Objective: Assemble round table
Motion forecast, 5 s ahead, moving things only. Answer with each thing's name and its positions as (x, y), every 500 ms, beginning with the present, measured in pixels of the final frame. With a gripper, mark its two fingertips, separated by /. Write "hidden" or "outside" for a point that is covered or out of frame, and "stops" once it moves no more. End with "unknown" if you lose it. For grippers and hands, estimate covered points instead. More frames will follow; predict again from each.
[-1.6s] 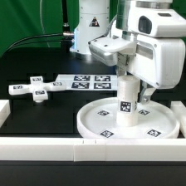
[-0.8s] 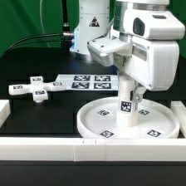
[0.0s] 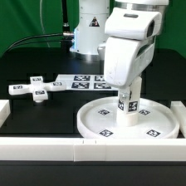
gripper: (127, 99)/(132, 92) (122, 98)/(137, 93) (119, 96)/(139, 94) (118, 95)/(140, 96) (119, 94)/(139, 97) (117, 92)/(145, 96) (115, 71)/(148, 72) (102, 73)/(135, 71) (85, 74)/(117, 71) (71, 80)/(97, 74) (63, 83)/(83, 75)

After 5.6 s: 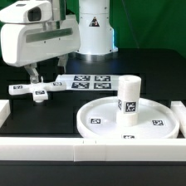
white cross-shaped table base: (38, 89) (38, 89) (38, 89) (38, 89) (38, 89) (38, 88) (39, 87) (45, 85) (60, 80) (75, 75) (87, 71)
gripper: (38, 82)/(58, 75) (26, 84)/(44, 77) (24, 86)/(43, 79) (26, 88)/(45, 80) (27, 91)/(46, 83) (28, 94)/(47, 85) (31, 93)/(44, 86) (34, 92)/(46, 86) (58, 79)/(72, 73) (73, 79)/(88, 73) (88, 72)/(103, 65)

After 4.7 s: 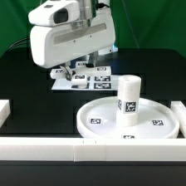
white cross-shaped table base: (81, 74) (91, 69) (105, 63) (117, 58) (118, 61) (126, 63) (130, 66) (130, 70) (129, 72) stops
gripper: (73, 79)/(88, 73) (93, 71)/(108, 64) (94, 69)/(108, 63) (110, 62)/(122, 57) (115, 64)/(123, 61) (121, 65)/(128, 61) (128, 70)/(134, 65) (127, 73)/(134, 67) (126, 76)/(133, 71) (126, 76)/(133, 70) (125, 76)/(134, 71)

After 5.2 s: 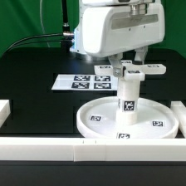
gripper: (122, 76)/(136, 71) (118, 75)/(141, 72) (117, 75)/(141, 73) (118, 74)/(140, 73) (122, 73)/(137, 75) (122, 70)/(143, 72) (123, 64)/(148, 65) (120, 66)/(155, 63) (119, 68)/(154, 62) (124, 69)/(151, 62) (128, 71)/(143, 64)

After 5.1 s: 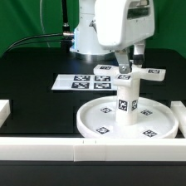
gripper: (128, 72)/(139, 64) (138, 68)/(131, 62) (138, 69)/(121, 63) (136, 73)/(120, 66) (136, 76)/(120, 68) (132, 72)/(125, 69) (124, 67)/(124, 67) (125, 67)/(123, 66) (131, 72)/(116, 65) (145, 74)/(126, 66) (143, 78)/(125, 69)

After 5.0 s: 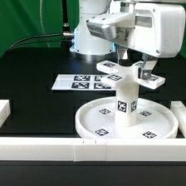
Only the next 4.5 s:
white round tabletop: (127, 121) (123, 121) stops
white cylindrical table leg: (127, 95) (124, 95) stops
white cross-shaped table base: (130, 75) (125, 75) stops
gripper: (143, 78)/(125, 69) (129, 72)/(115, 64) (129, 73)/(115, 65) (135, 75)/(120, 67) (135, 74)/(120, 66) (136, 74)/(119, 66) (137, 71)/(118, 64) (136, 72)/(116, 65) (133, 76)/(113, 68) (134, 80)/(115, 70)

